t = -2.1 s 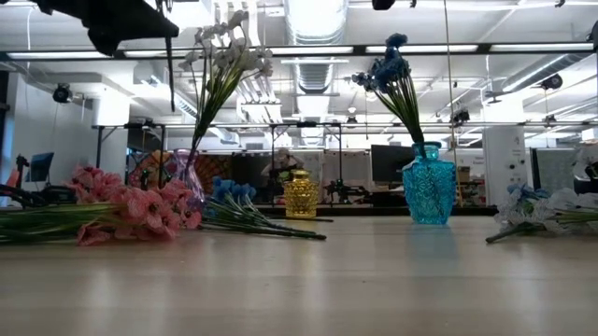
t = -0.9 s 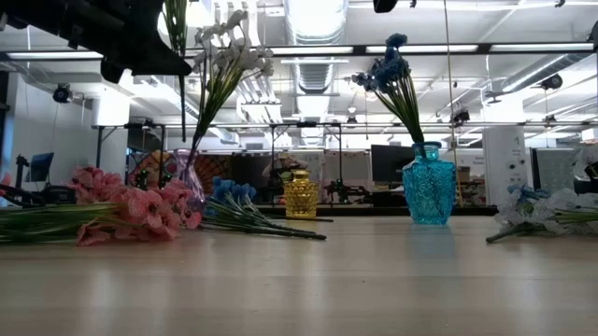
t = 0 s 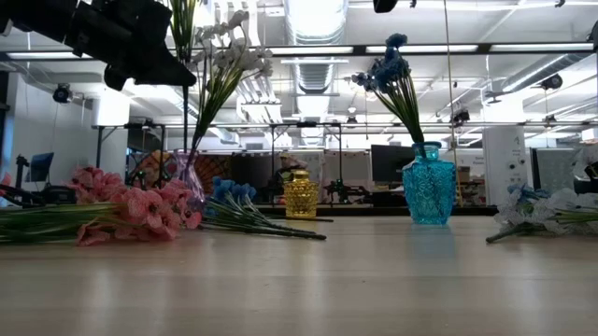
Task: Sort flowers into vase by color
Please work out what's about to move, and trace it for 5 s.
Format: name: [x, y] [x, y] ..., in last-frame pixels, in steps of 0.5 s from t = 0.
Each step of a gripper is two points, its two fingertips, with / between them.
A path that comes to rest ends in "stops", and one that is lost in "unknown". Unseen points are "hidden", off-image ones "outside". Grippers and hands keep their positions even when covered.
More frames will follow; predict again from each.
white flower bunch: [183, 47] [182, 55] [180, 77] [181, 87] stops
pink flower bunch: [98, 217] [98, 217] [98, 217] [98, 217] [98, 217] [98, 217] [98, 217] [98, 217] [98, 217] [98, 217] [107, 185]
robot's left gripper: [194, 82]/[195, 82] [192, 88]/[194, 86] [186, 98]/[194, 92] [175, 107]/[184, 100] [141, 106]/[146, 100] [123, 71]/[124, 54] [51, 89]/[18, 59] outside outside outside outside
robot's right gripper: outside outside outside outside outside [322, 4]/[330, 29] [354, 62]/[358, 83] [377, 60]/[377, 86] stops

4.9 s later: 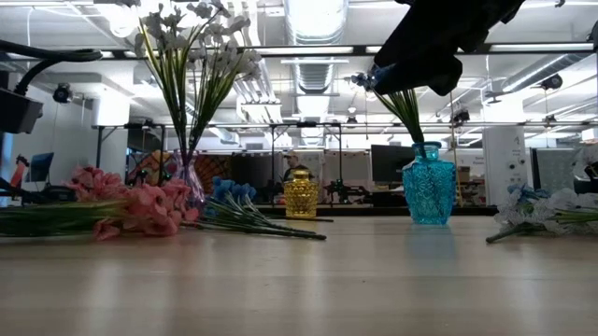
pink flower bunch: [97, 213] [145, 72] [178, 40] [212, 15] [241, 21] [256, 21] [289, 21] [334, 21] [363, 22] [307, 31] [296, 44]
robot's left gripper: outside outside outside outside outside outside outside [243, 33]/[236, 17] outside outside outside
robot's right gripper: [378, 59]/[378, 86] [393, 53]/[386, 80] outside/[357, 8] outside outside outside outside outside outside outside [288, 31]/[288, 31]

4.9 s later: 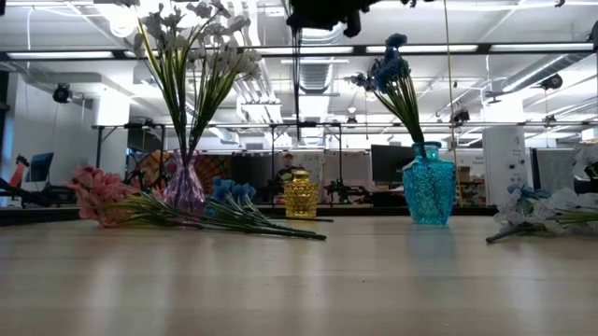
pink flower bunch: [296, 42] [296, 54] [296, 67] [295, 79] [296, 105] [293, 106] [285, 105] [281, 105] [276, 105] stops
robot's right gripper: [289, 24]/[289, 25] [291, 58]/[291, 58] [290, 79]/[290, 79] [287, 83]/[291, 85] [290, 82]/[299, 86] [295, 82]/[308, 88] [309, 65]/[323, 73] outside/[338, 17] outside [267, 65]/[278, 78] [229, 173]/[246, 169]

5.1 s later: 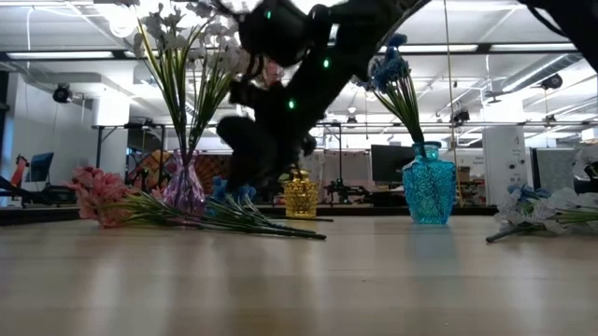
blue flower bunch: [247, 210] [247, 210] [247, 210] [245, 204] [239, 190] [259, 140] [296, 60] [344, 19] [393, 19] [399, 30] [394, 41]
robot's right gripper: [233, 186]/[252, 182] [234, 203]/[260, 199] [238, 215]/[262, 211] [244, 217]/[255, 216] [248, 206]/[249, 206] [277, 142]/[278, 142] [302, 67]/[302, 68] [343, 23]/[344, 24] [392, 21]/[393, 21] [398, 36]/[398, 37] [395, 51]/[395, 51]

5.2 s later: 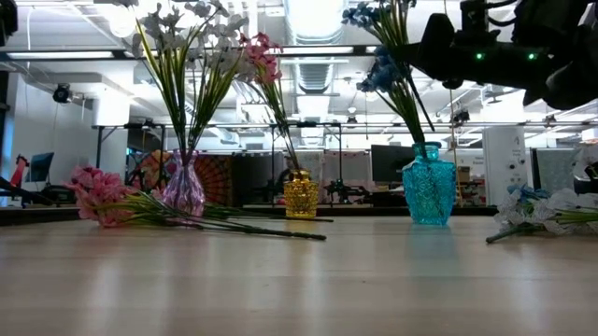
blue flower bunch: [392, 45] [388, 53] [383, 61] [378, 68] [374, 73] [369, 79] [365, 84] [361, 88] [357, 92] stops
robot's left gripper: outside outside outside outside outside outside outside outside outside outside [340, 31]/[364, 12]
robot's right gripper: [393, 51]/[393, 51] [387, 60]/[388, 60] [383, 64]/[384, 64] [378, 70]/[378, 70] [378, 71]/[381, 72] [377, 71]/[382, 73] [378, 73]/[378, 73] [377, 62]/[377, 62] [379, 32]/[379, 33] outside outside

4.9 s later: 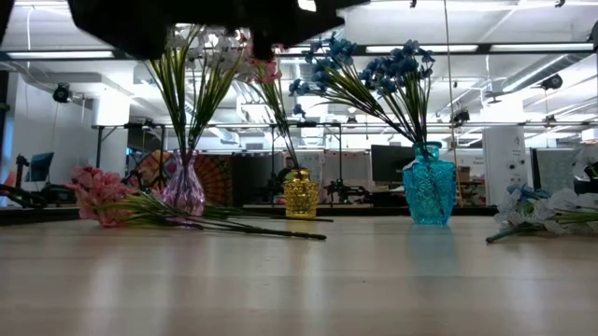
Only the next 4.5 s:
blue flower bunch: [356, 92] [356, 92] [356, 92] [356, 92] [356, 92] [356, 92] [356, 92] [356, 92] [356, 85] [364, 72]
robot's left gripper: [345, 15]/outside [350, 47]/[378, 33] outside outside outside outside stops
robot's right gripper: outside outside outside [363, 27]/[367, 29] [353, 74]/[360, 70] [351, 81]/[358, 77] [351, 89]/[355, 86] [351, 85]/[352, 85] [354, 76]/[355, 76] [366, 57]/[366, 57]

